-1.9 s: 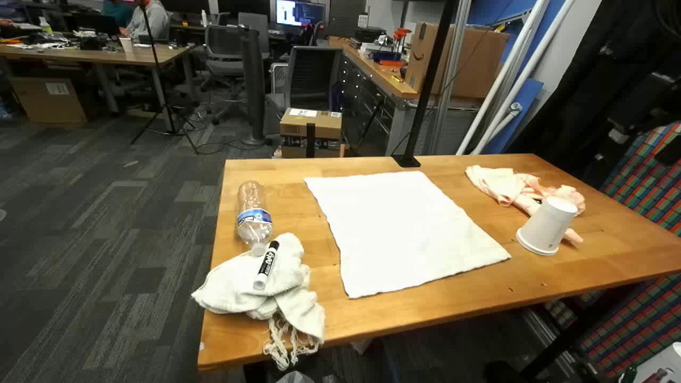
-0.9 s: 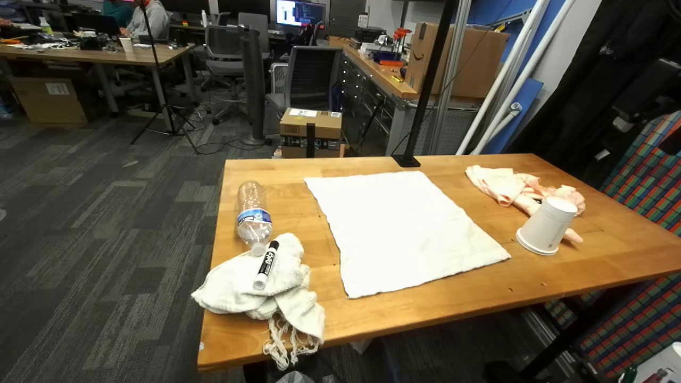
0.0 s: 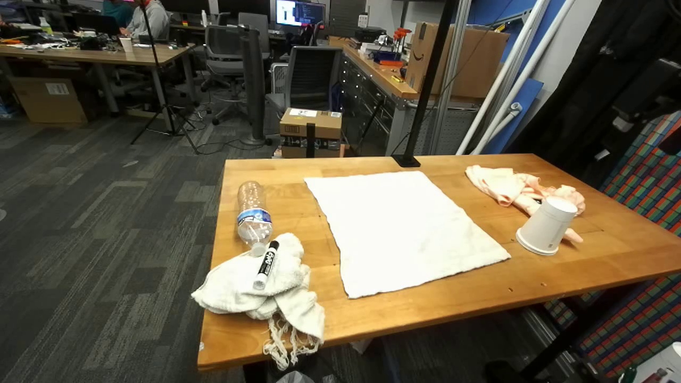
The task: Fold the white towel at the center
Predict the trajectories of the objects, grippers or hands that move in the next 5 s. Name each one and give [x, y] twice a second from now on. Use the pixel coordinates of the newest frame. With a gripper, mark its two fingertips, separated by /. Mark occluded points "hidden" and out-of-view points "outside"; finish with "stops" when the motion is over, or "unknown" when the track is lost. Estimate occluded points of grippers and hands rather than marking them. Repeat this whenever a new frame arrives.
gripper: [665, 150]/[612, 146] [665, 150]/[612, 146] [665, 150]/[612, 146] [665, 150]/[612, 146] [665, 150]/[612, 146] [665, 150]/[612, 146] [645, 147]/[595, 146] [606, 148]/[560, 157] [571, 165]/[531, 176] [542, 191]/[507, 202] [530, 211]/[496, 221]

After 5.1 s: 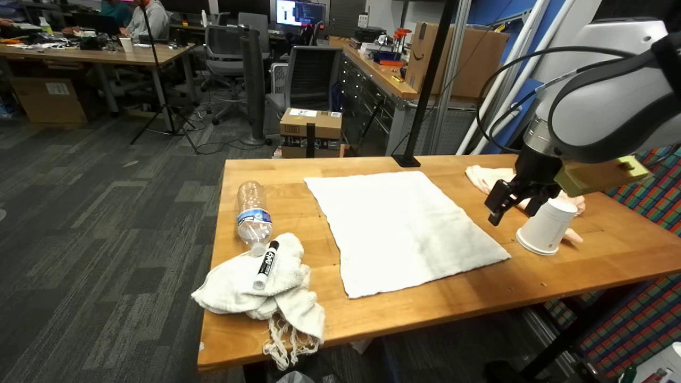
white square towel: [397, 230] [397, 230] [397, 230] [397, 230] [398, 230] [404, 231] [411, 232] [417, 234] [411, 232] [405, 230] [398, 228]
gripper: [528, 213]/[494, 223] [524, 217]/[492, 225] [524, 237]/[492, 244] [524, 246]/[492, 254] [523, 251]/[494, 259] [516, 254]/[504, 257] [520, 255]/[516, 257] [529, 239]/[526, 241] [507, 204]/[504, 207] [477, 186]/[474, 188] [451, 174]/[447, 176]

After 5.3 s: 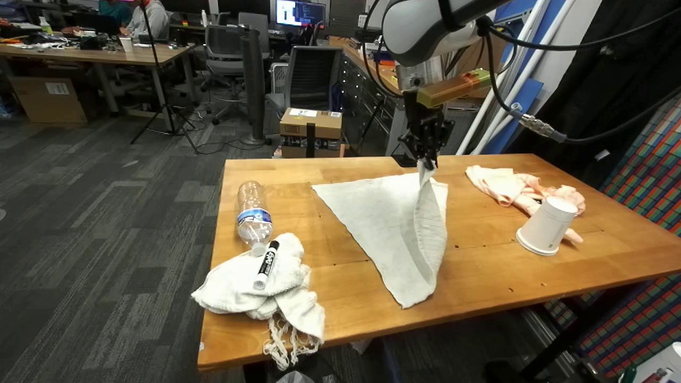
white square towel: [395, 227] [389, 224] [383, 221] [378, 218] [373, 217] stops
gripper: [435, 168]/[431, 169] [403, 163]/[399, 164] [377, 162]/[374, 164] [354, 164]/[351, 166] [343, 164]/[339, 165] [344, 162]/[341, 163] [337, 175]/[334, 174] [323, 177]/[319, 176] [324, 177]/[305, 174] [357, 151]/[327, 152] [399, 122]/[371, 127]

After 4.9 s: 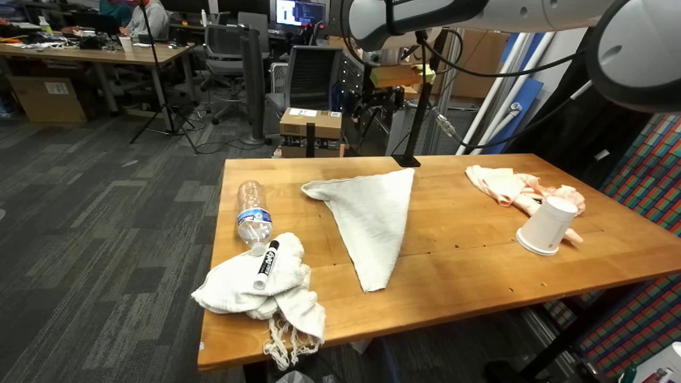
gripper: [388, 125]/[360, 130] [433, 128]/[405, 134] [451, 142]/[422, 147] [441, 146]/[412, 150] [432, 152]/[405, 156] [427, 156]/[400, 160] [423, 164]/[397, 169] [416, 172]/[390, 177] [413, 164]/[388, 169] [423, 164]/[398, 169] [426, 172]/[401, 178]

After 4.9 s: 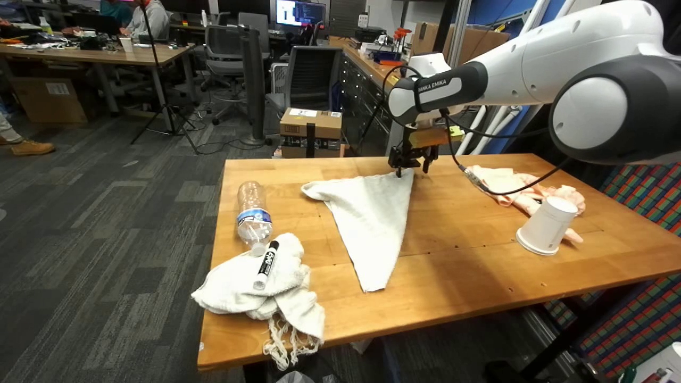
white square towel: [368, 218] [369, 218] [369, 218] [370, 215] [371, 209] [372, 209] [372, 214] [375, 231] [379, 247] [380, 256] [381, 260]
gripper: [426, 172]/[401, 178] [420, 174]/[404, 178] [409, 176]/[407, 177] [406, 164]/[405, 164] [403, 141]/[401, 142] [395, 139]/[393, 139] [390, 157]/[388, 159] [398, 192]/[396, 193] [404, 211]/[402, 214] [408, 221]/[405, 223] [401, 209]/[398, 211]

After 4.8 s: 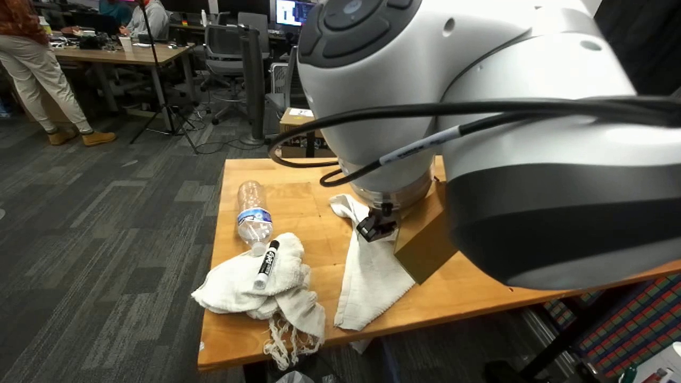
white square towel: [381, 262] [382, 257] [381, 260] [377, 263] [374, 265] [372, 266] [372, 266] [372, 268] [370, 273] [369, 277] [370, 283]
gripper: [402, 221]/[399, 224] [402, 183]/[399, 185] [391, 202]/[388, 205] [381, 235]/[378, 238] [369, 246]/[366, 248] [390, 236]/[387, 237] [401, 246]/[398, 247] [388, 241]/[385, 242] [376, 284]/[373, 286] [378, 306]/[375, 308] [388, 307]/[368, 319]

